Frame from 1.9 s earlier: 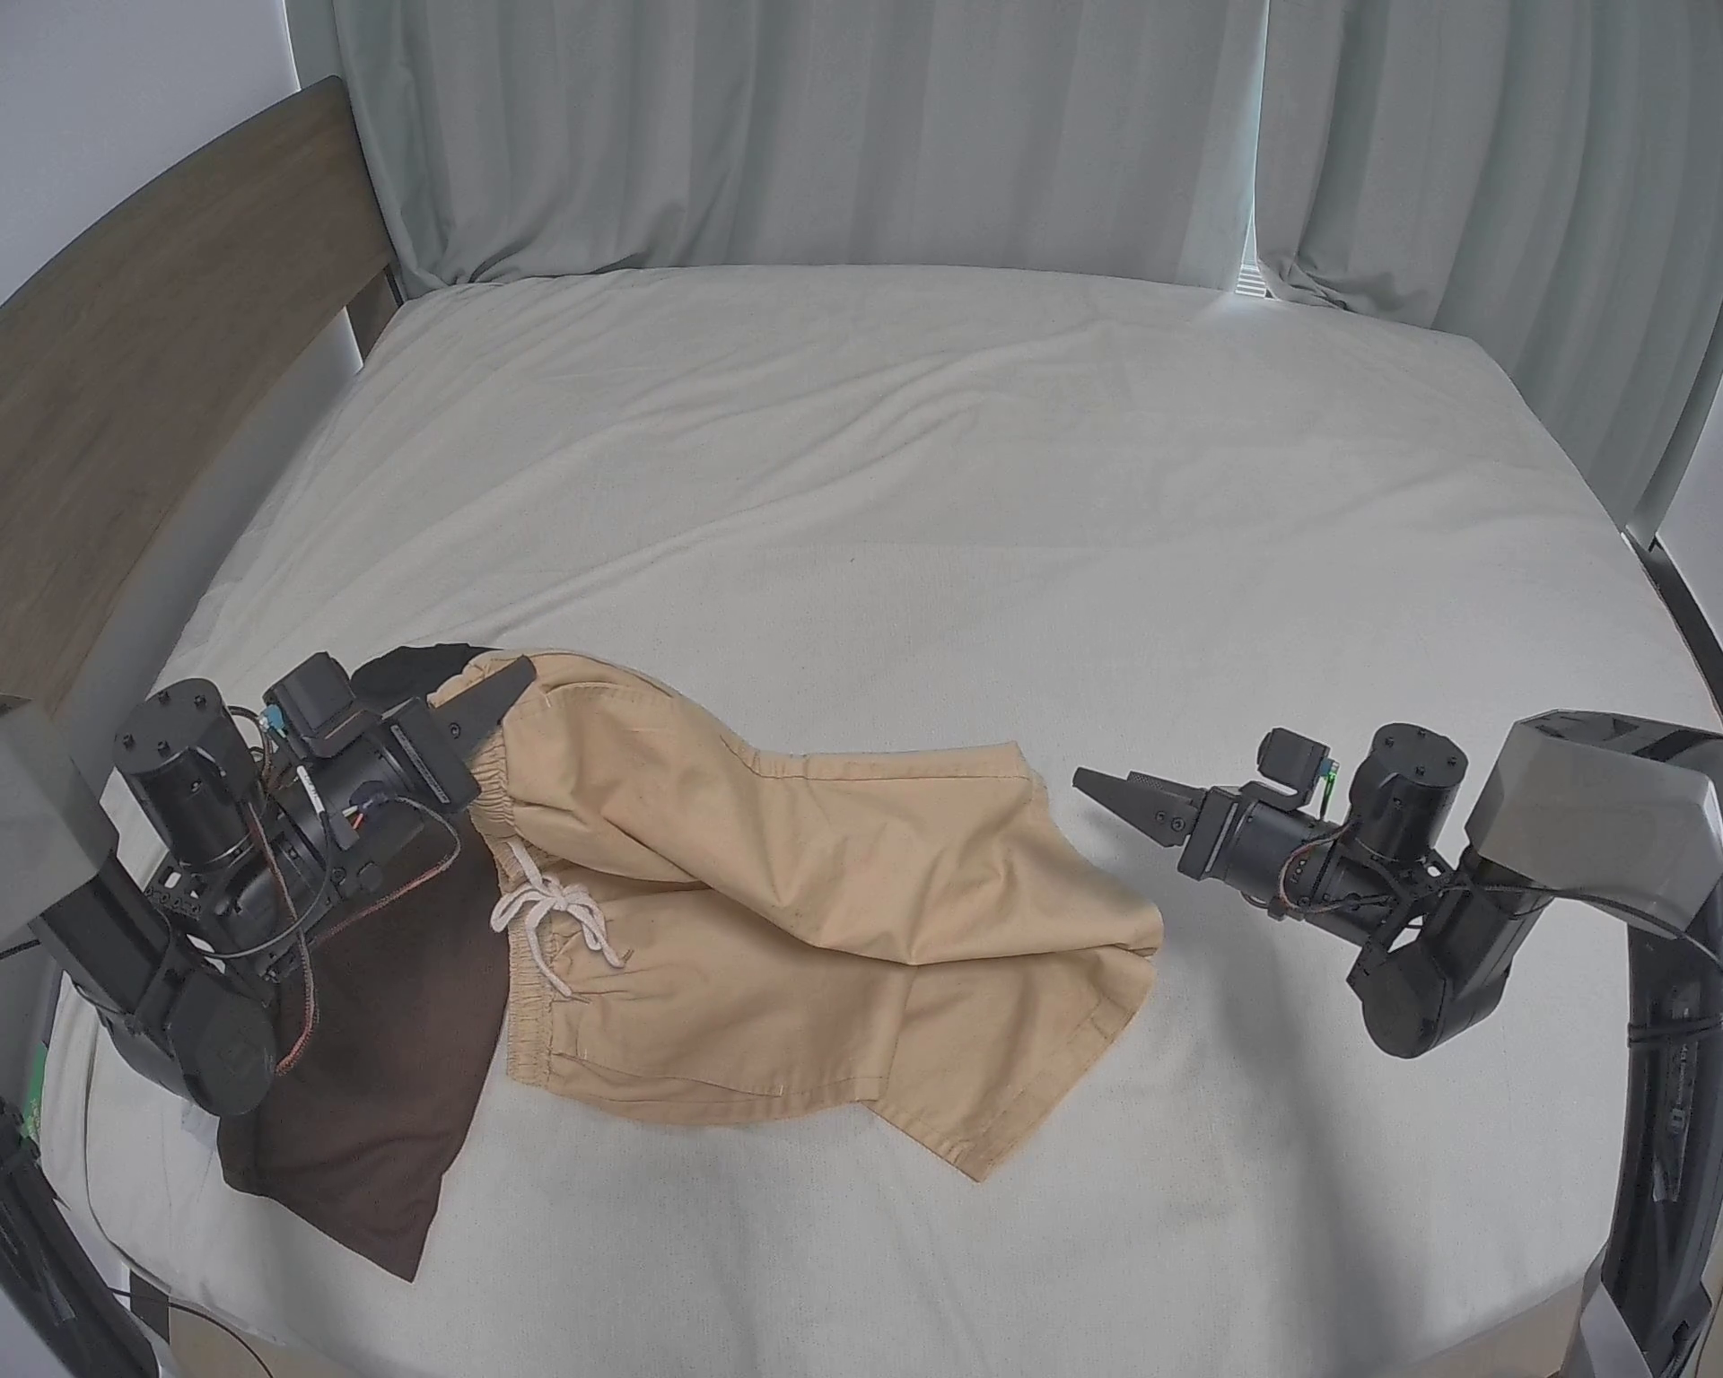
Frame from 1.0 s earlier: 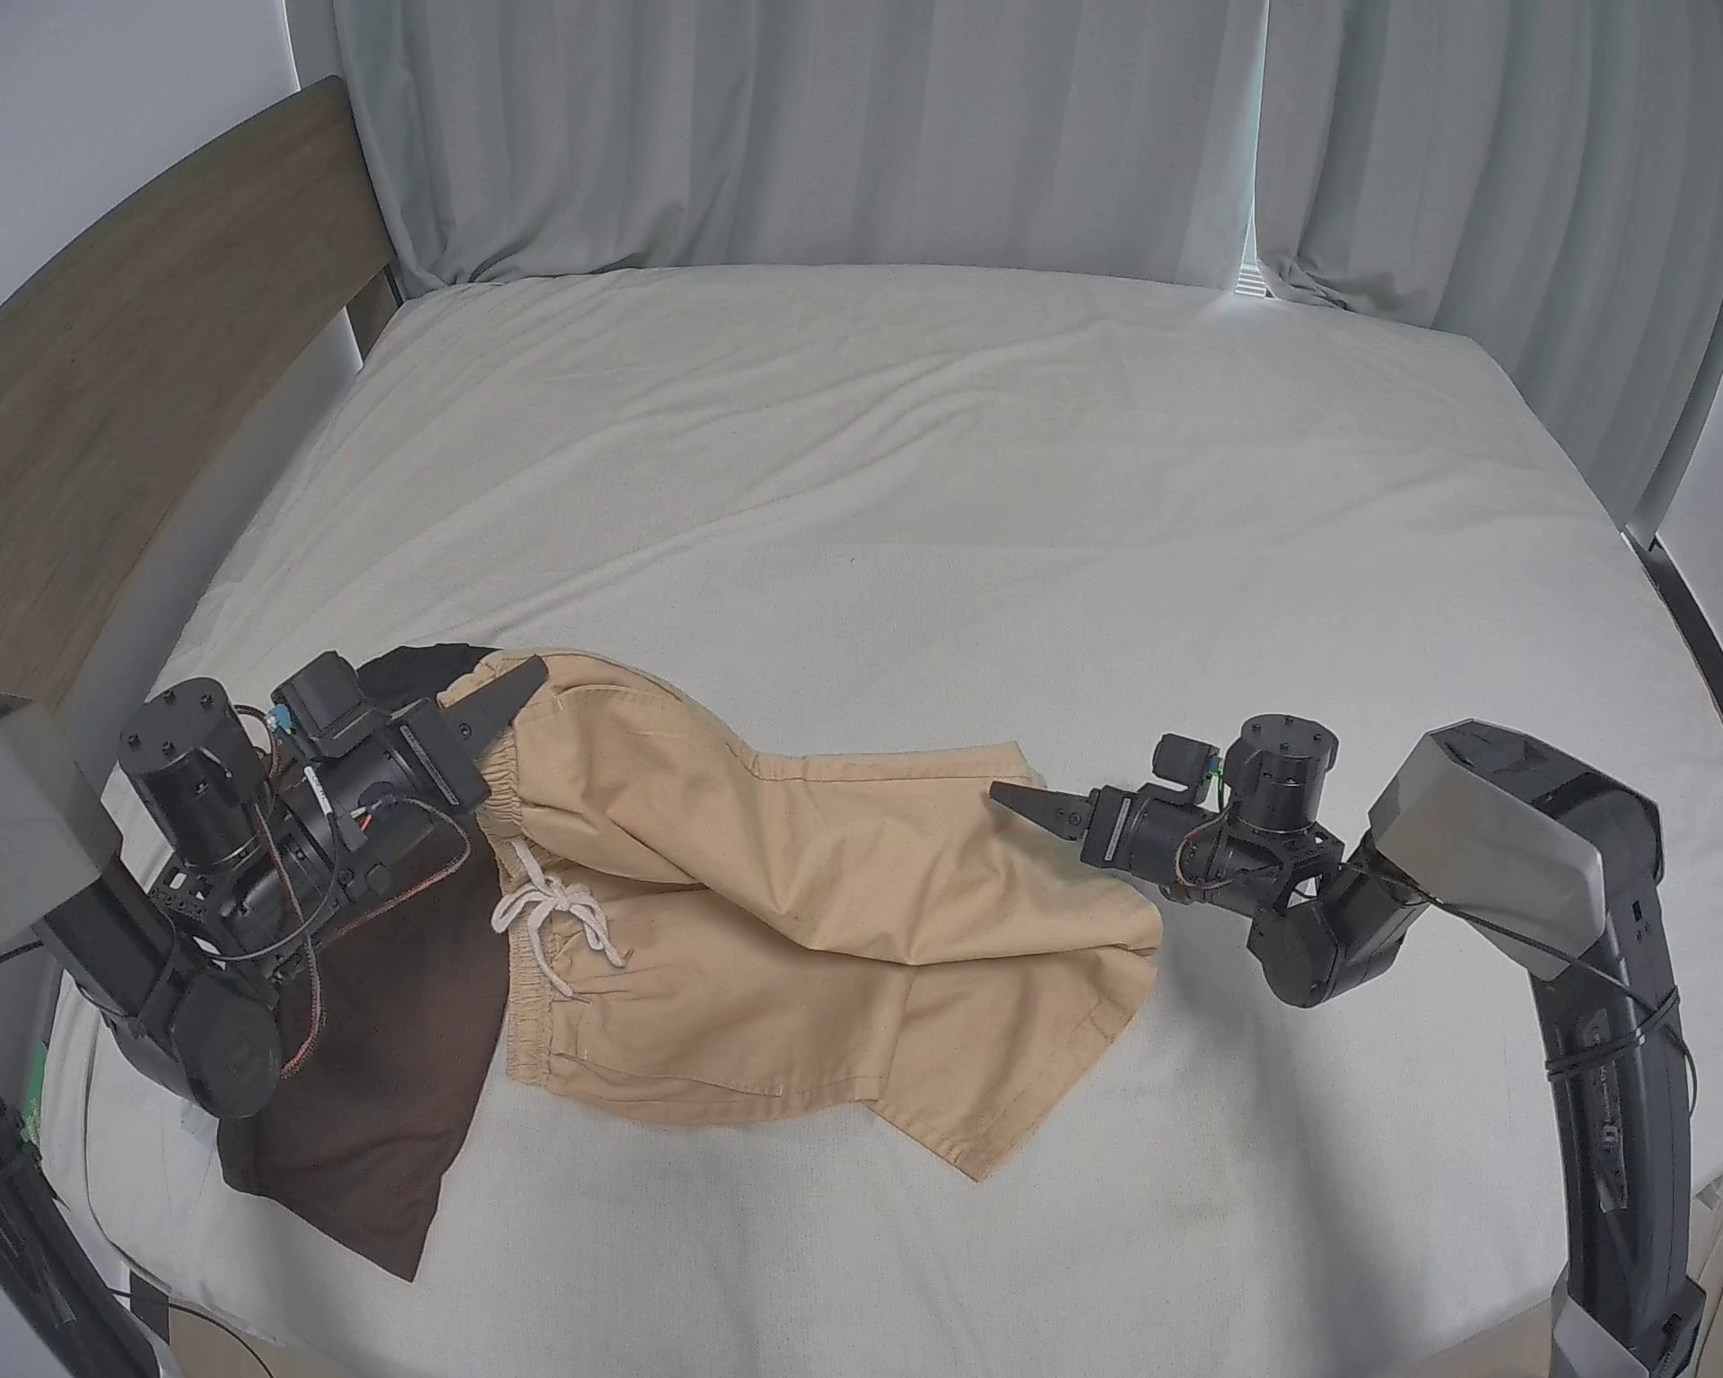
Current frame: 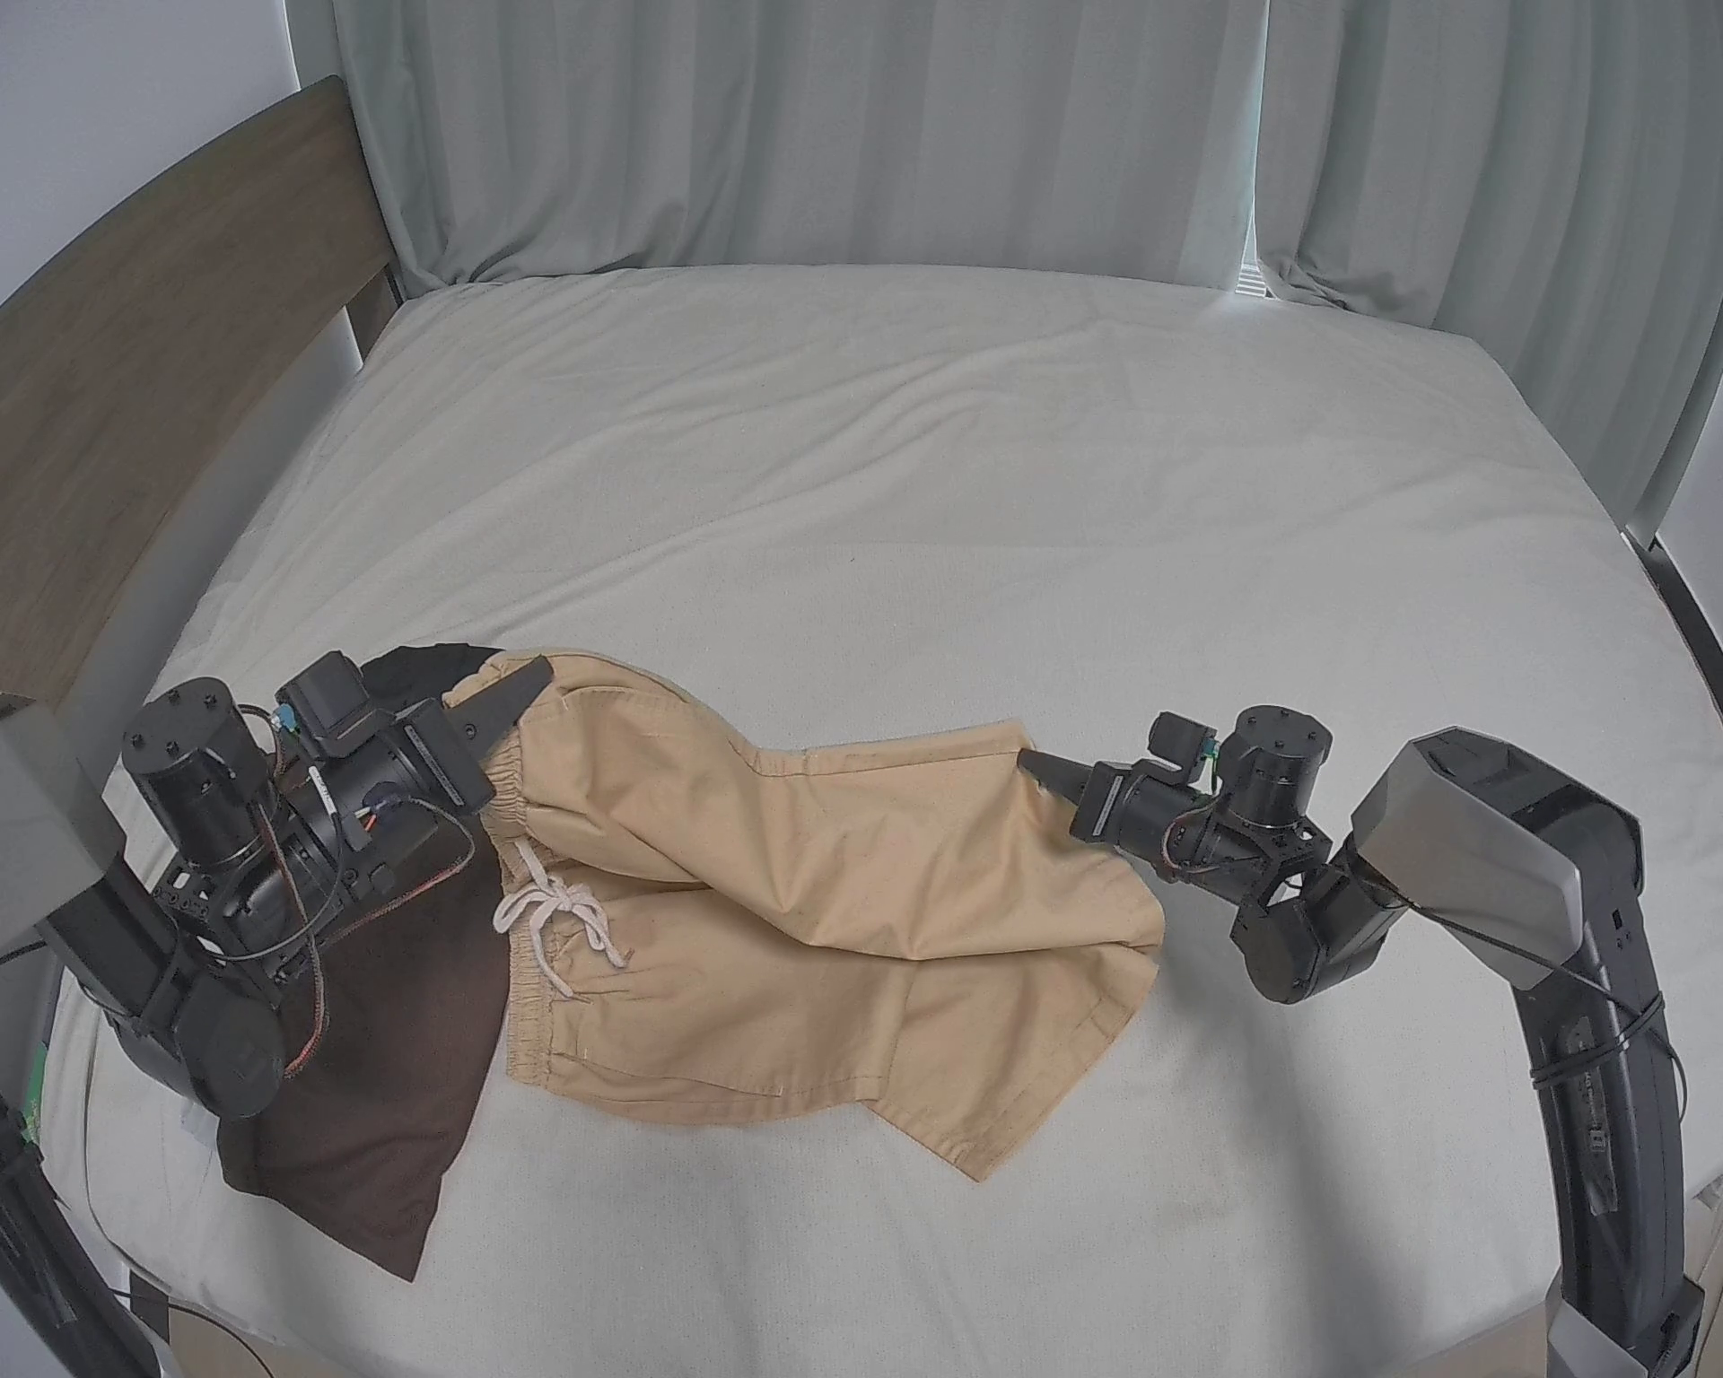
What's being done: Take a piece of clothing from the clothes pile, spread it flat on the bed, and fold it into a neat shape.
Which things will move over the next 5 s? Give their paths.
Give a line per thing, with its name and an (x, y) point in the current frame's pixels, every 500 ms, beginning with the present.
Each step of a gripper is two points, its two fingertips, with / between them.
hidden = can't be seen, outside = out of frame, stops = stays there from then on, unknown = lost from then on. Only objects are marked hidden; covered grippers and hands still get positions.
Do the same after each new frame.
tan drawstring shorts: (808, 912) (813, 886) (818, 854) (821, 828) (824, 811) (833, 785) (845, 759) (853, 751) (848, 745) (848, 754) (854, 771)
robot's left gripper: (542, 675)/(547, 673) (539, 645)/(543, 643) (532, 578)/(536, 576) (529, 561)/(533, 559) (532, 536)/(536, 535) (538, 502)/(543, 500) (542, 471)/(546, 470) (549, 480)/(553, 478) (551, 456)/(555, 454) (593, 478)/(597, 476) (613, 502)/(616, 499)
robot's right gripper: (1025, 752)/(1029, 752) (1097, 680)/(1102, 680) (1163, 630)/(1167, 631) (1183, 626)/(1187, 626) (1196, 600)/(1200, 600) (1220, 557)/(1224, 557) (1266, 523)/(1270, 523) (1285, 515)/(1288, 515) (1269, 511)/(1272, 512) (1231, 519)/(1235, 520) (1196, 536)/(1200, 536)

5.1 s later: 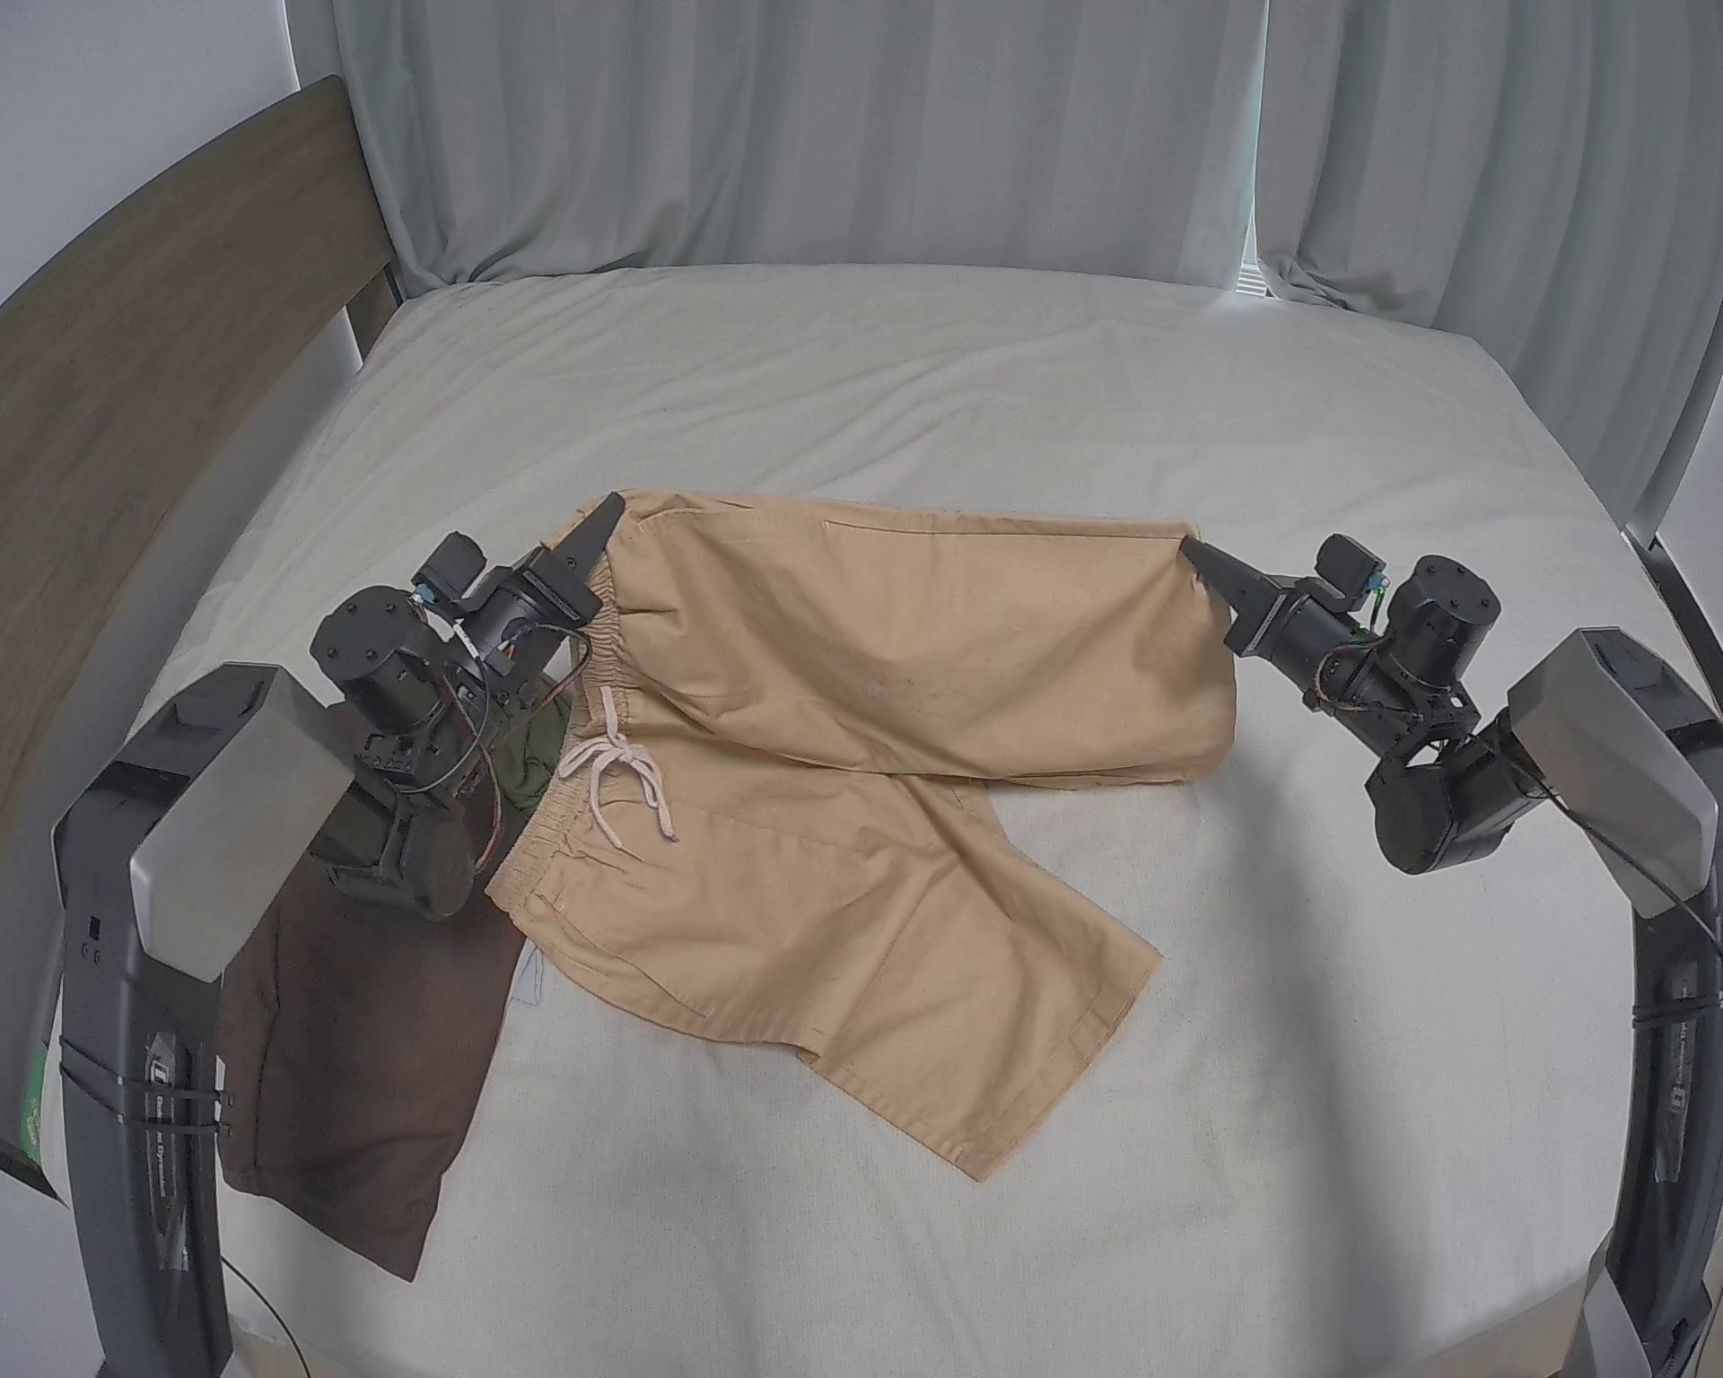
tan drawstring shorts: (856, 775) (855, 779) (848, 793) (835, 828) stops
robot's left gripper: (617, 510)/(621, 508) (623, 519)/(626, 517) (605, 522)/(618, 510) (572, 568)/(616, 509) (523, 594)/(574, 541) (512, 632)/(560, 590) (453, 678)/(498, 679) (468, 771)/(548, 851) (494, 846)/(570, 917) (497, 857)/(573, 927) (500, 863)/(576, 933)
robot's right gripper: (1187, 542)/(1192, 543) (1171, 545)/(1175, 546) (1151, 515)/(1194, 522) (1140, 546)/(1205, 554) (1141, 611)/(1207, 614) (1144, 698)/(1211, 698) (1152, 732)/(1219, 725) (1145, 815)/(1212, 806) (1121, 915)/(1190, 911) (1098, 973)/(1166, 980) (1066, 952)/(1129, 972)

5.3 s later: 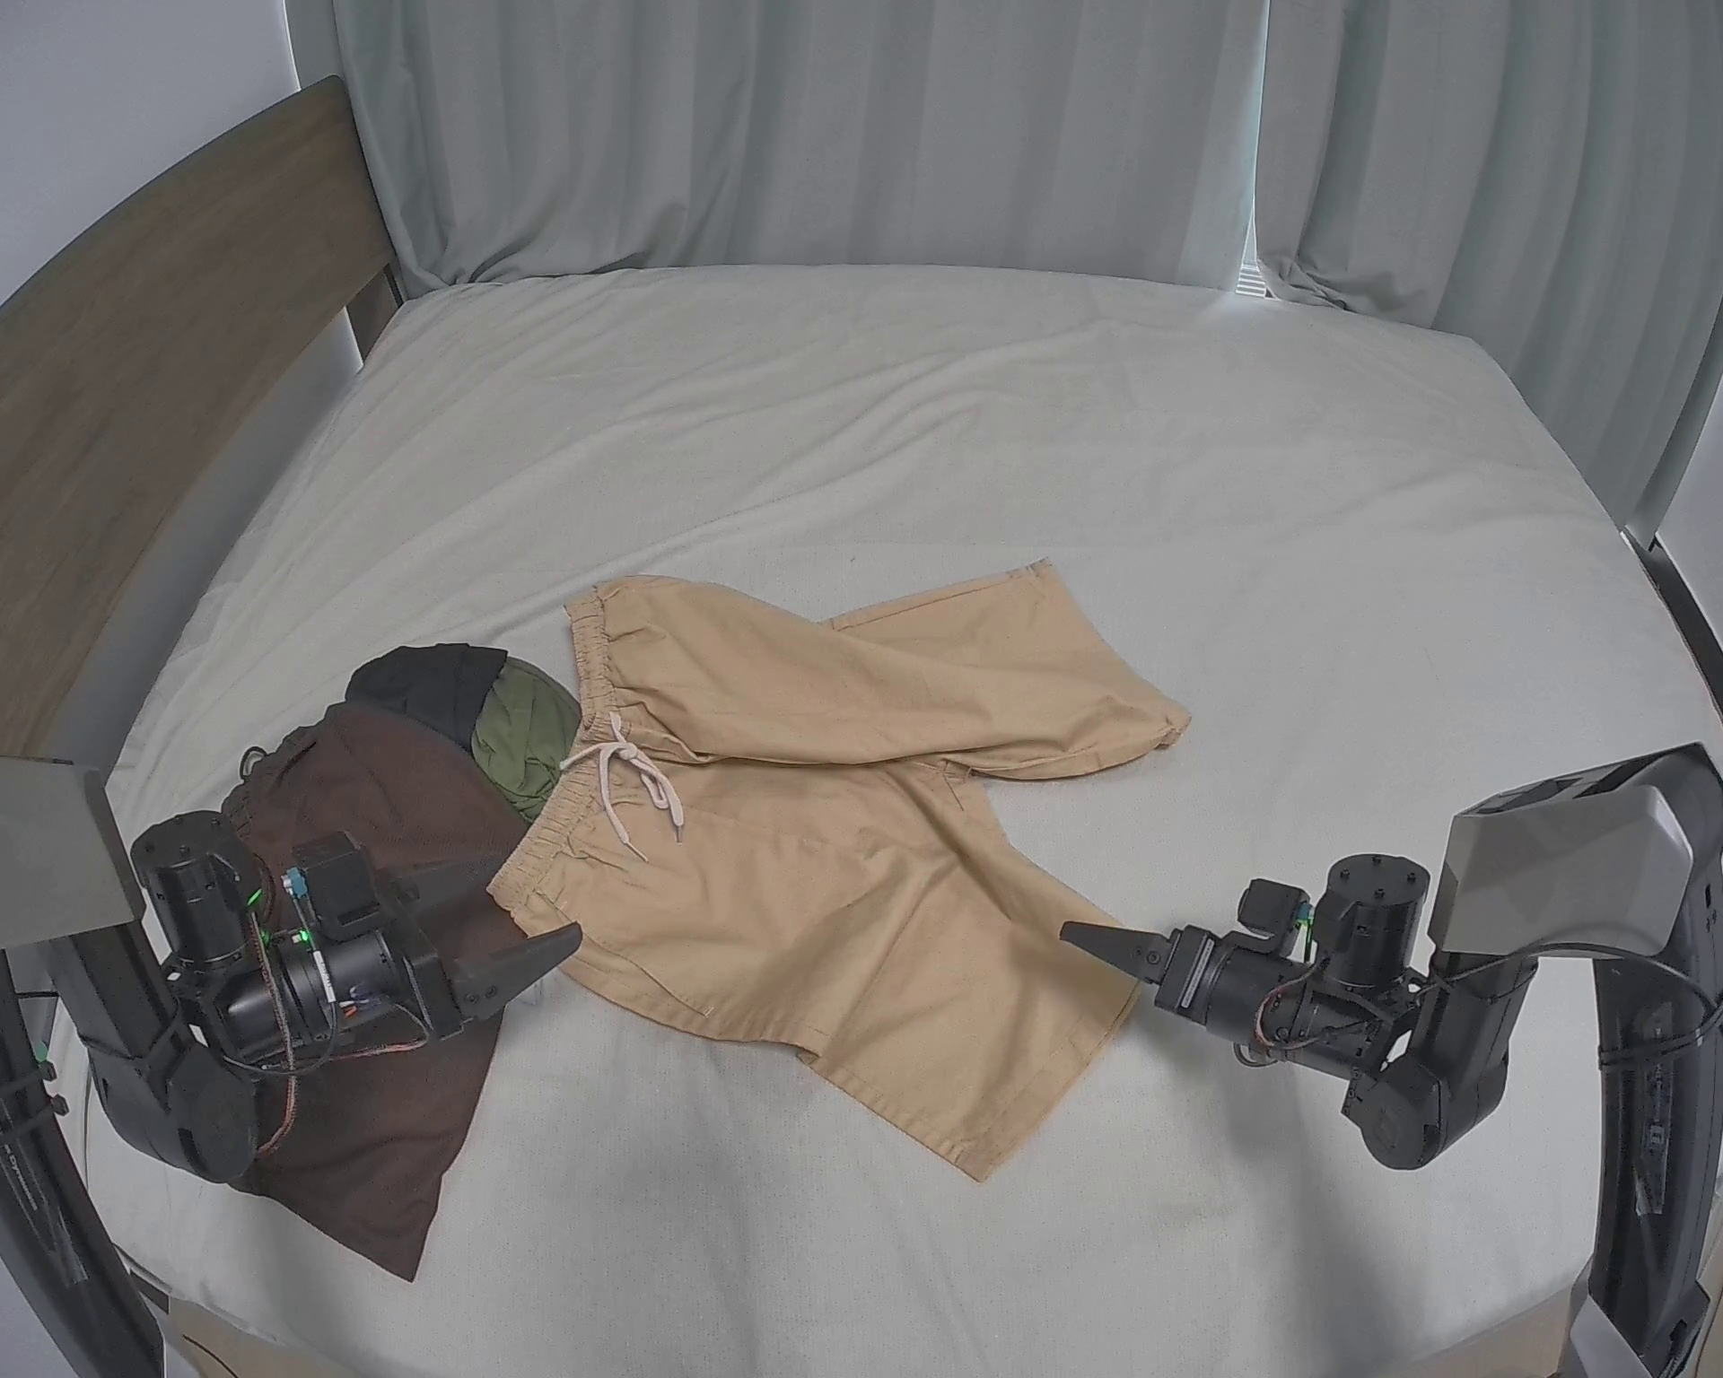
robot's left gripper: (500, 864)/(576, 935) (503, 864)/(579, 936) (504, 866)/(580, 938) (505, 866)/(581, 939) (506, 866)/(582, 939) (511, 871)/(586, 945) (517, 875)/(592, 949) (516, 879)/(590, 950) (492, 893)/(564, 946) (470, 874)/(541, 889) (475, 889)/(548, 898)
robot's right gripper: (1068, 923)/(1127, 952) (1076, 872)/(1136, 907) (1090, 883)/(1128, 906) (1112, 894)/(1115, 895) (1164, 825)/(1167, 827) (1200, 764)/(1202, 766) (1199, 746)/(1201, 748) (1153, 727)/(1210, 766) (1107, 752)/(1174, 779) (1109, 738)/(1175, 765) (1110, 735)/(1177, 761)

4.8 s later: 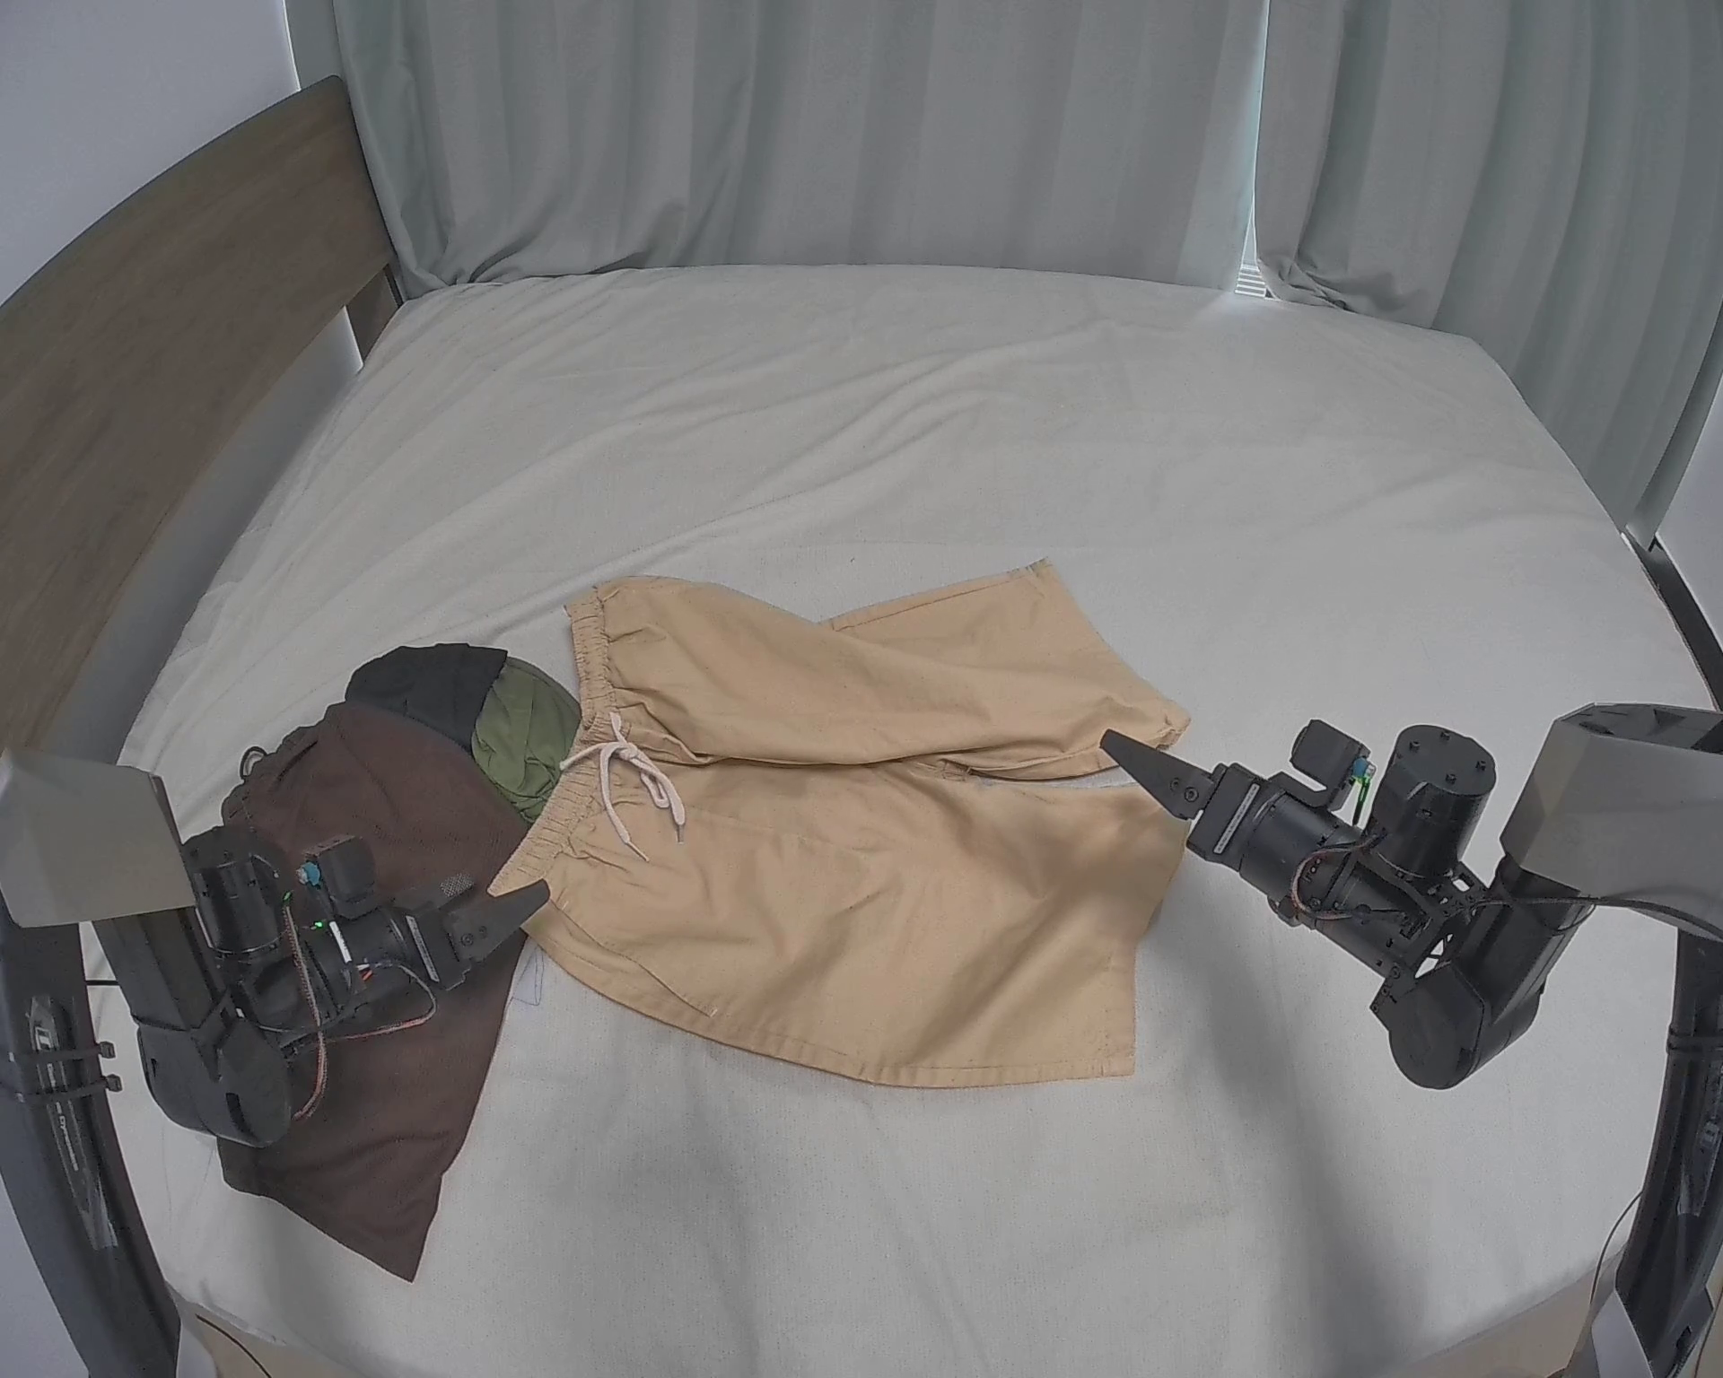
robot's left gripper: (471, 880)/(544, 892) (481, 898)/(553, 900) (502, 895)/(569, 885) (535, 895)/(543, 894) (537, 900)/(542, 899) (538, 901)/(543, 900) (538, 901)/(543, 901) (538, 901)/(543, 900) (538, 901)/(543, 901) (538, 903)/(543, 903) (539, 958)/(544, 957)
robot's right gripper: (1110, 735)/(1176, 763) (1111, 739)/(1179, 763) (1108, 742)/(1177, 766) (1106, 757)/(1175, 779) (1092, 924)/(1164, 908) (1102, 1062)/(1173, 1027) (1081, 1071)/(1153, 1041) (1061, 1066)/(1131, 1044) (1072, 1058)/(1105, 1050) (1099, 1056)/(1103, 1055) (1154, 1077)/(1159, 1076)

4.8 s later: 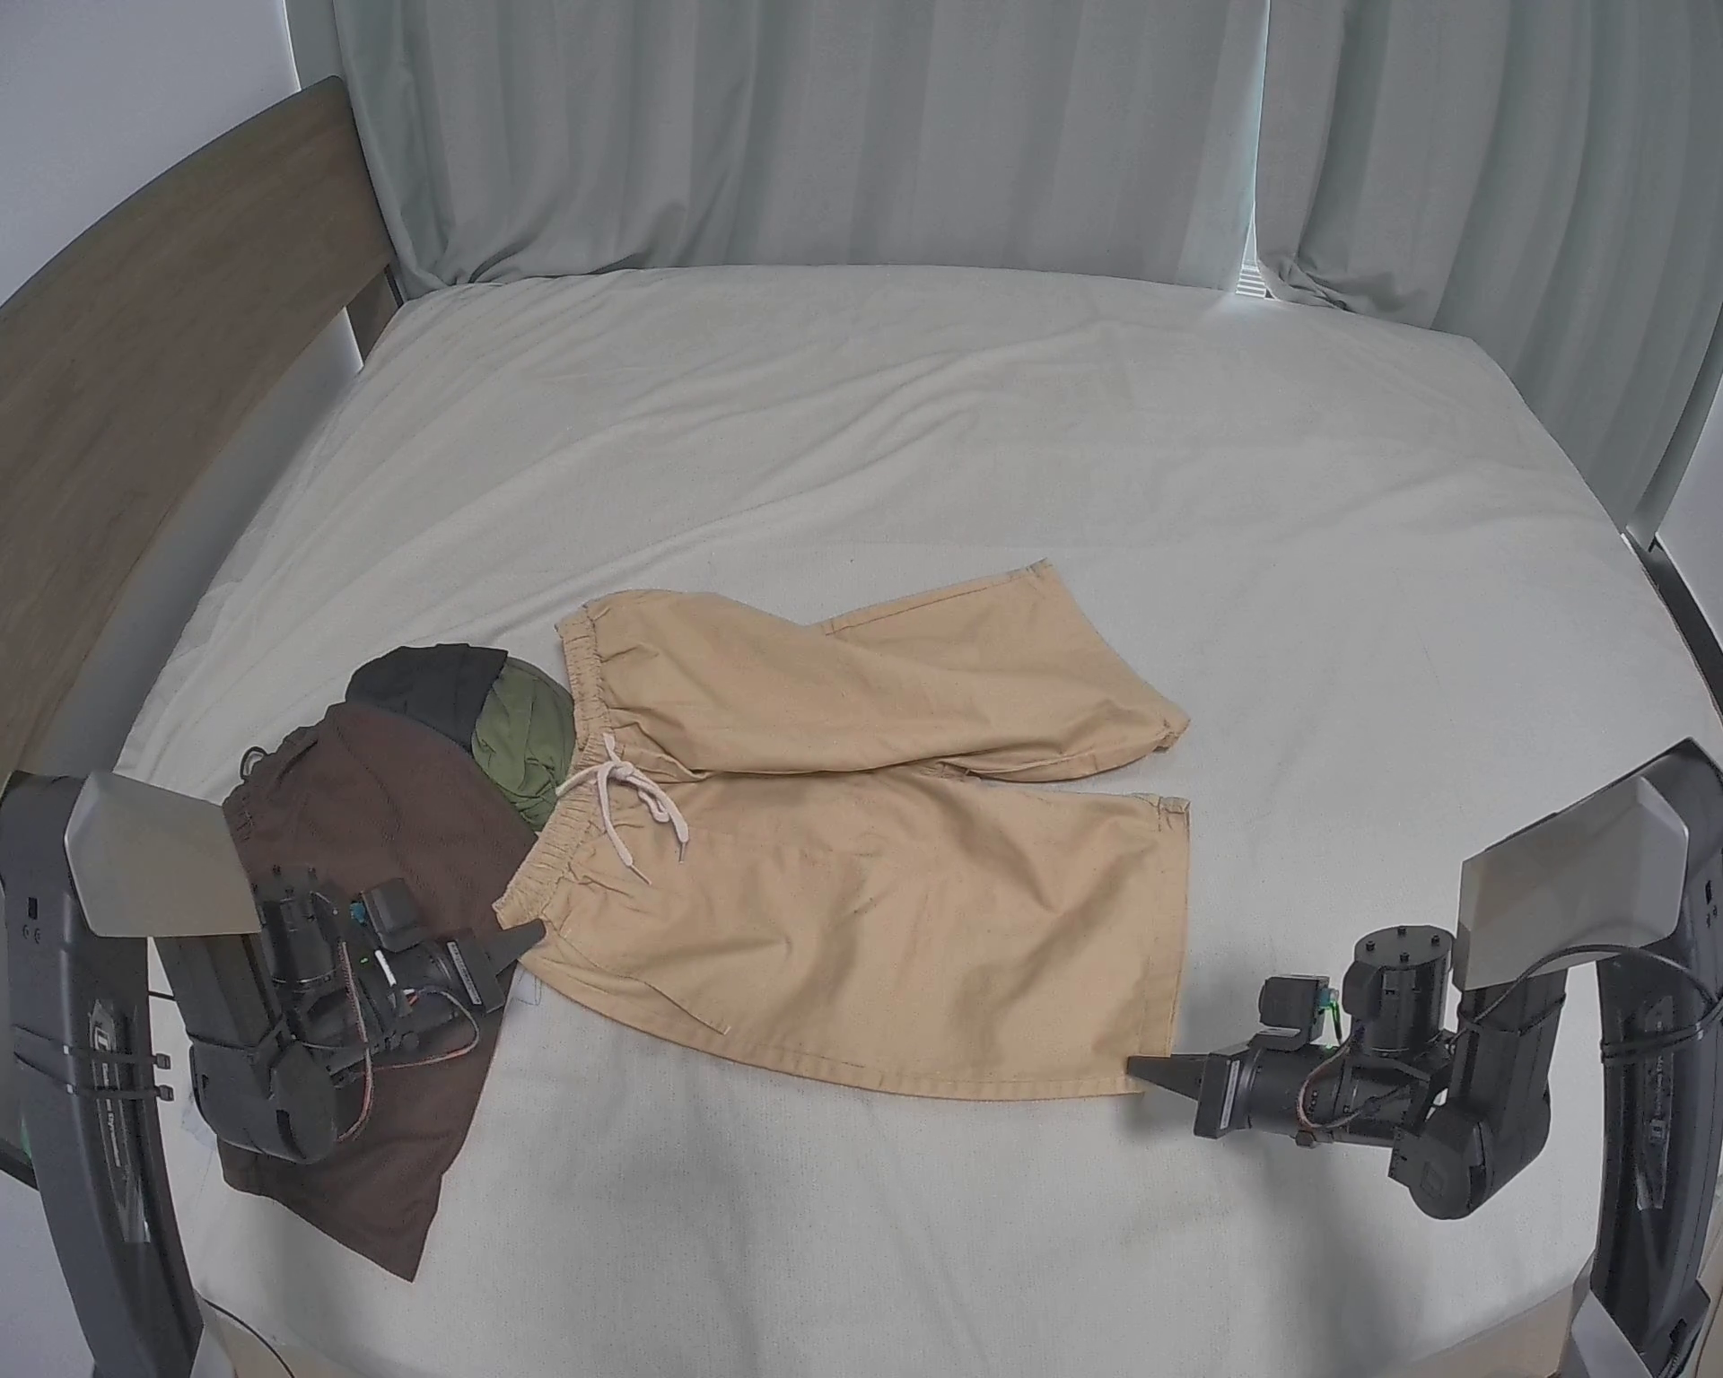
tan drawstring shorts: (864, 834) (872, 864) (872, 873) (877, 894) (873, 914) (869, 921) (865, 926) (860, 933) (856, 939) (854, 933) (847, 916)
robot's left gripper: (537, 931)/(542, 930) (544, 984)/(549, 984) (538, 1002)/(544, 1003) (544, 1050)/(549, 1051) (538, 1125)/(544, 1127) (541, 1126)/(547, 1129) (527, 1169)/(532, 1173) (517, 1147)/(522, 1152) (534, 1110)/(538, 1114) (532, 1078)/(536, 1082) (528, 1024)/(532, 1026)
robot's right gripper: (1132, 1059)/(1136, 1058) (1179, 1104)/(1183, 1103) (1185, 1116)/(1189, 1114) (1204, 1150)/(1208, 1148) (1216, 1173)/(1220, 1171) (1222, 1153)/(1226, 1151) (1220, 1160)/(1224, 1157) (1209, 1160)/(1213, 1157) (1200, 1157)/(1204, 1153) (1207, 1116)/(1211, 1113) (1205, 1053)/(1209, 1050)

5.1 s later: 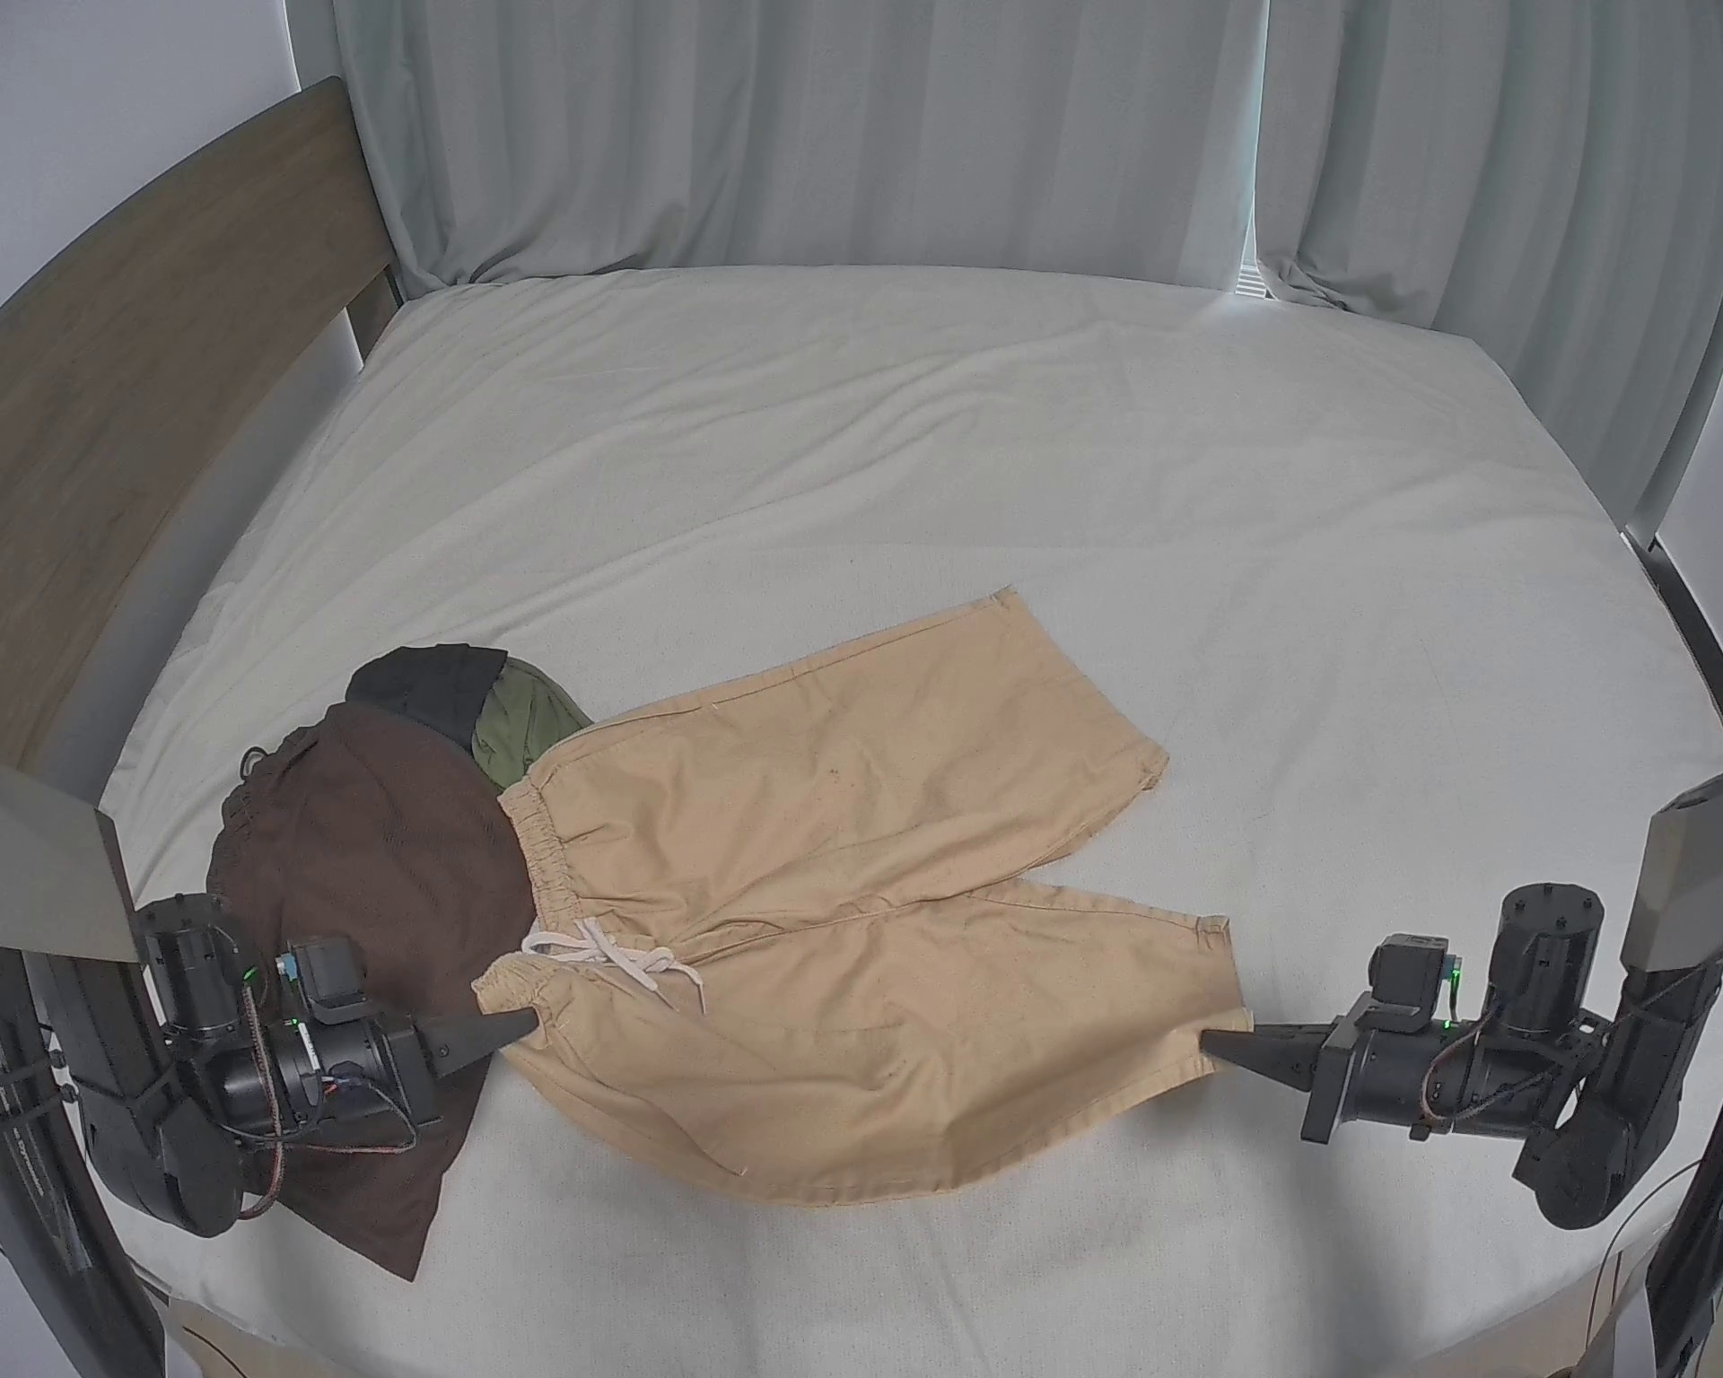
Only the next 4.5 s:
tan drawstring shorts: (845, 912) (835, 888) (830, 875) (831, 853) (837, 828) (846, 811) (850, 797) (844, 790) (839, 780) (837, 777)
robot's left gripper: (529, 1017)/(533, 1020) (522, 991)/(526, 993) (511, 962)/(515, 963) (508, 953)/(512, 954) (504, 949)/(508, 950) (496, 926)/(499, 926) (486, 884)/(489, 883) (489, 854)/(492, 851) (490, 830)/(494, 827) (504, 808)/(508, 805)
robot's right gripper: (1205, 1032)/(1209, 1029) (1208, 951)/(1211, 948) (1210, 914)/(1213, 912) (1214, 818)/(1217, 816) (1210, 750)/(1213, 749) (1193, 690)/(1196, 689) (1153, 619)/(1156, 619) (1125, 591)/(1128, 592) (1101, 562)/(1104, 563) (1075, 575)/(1078, 576)

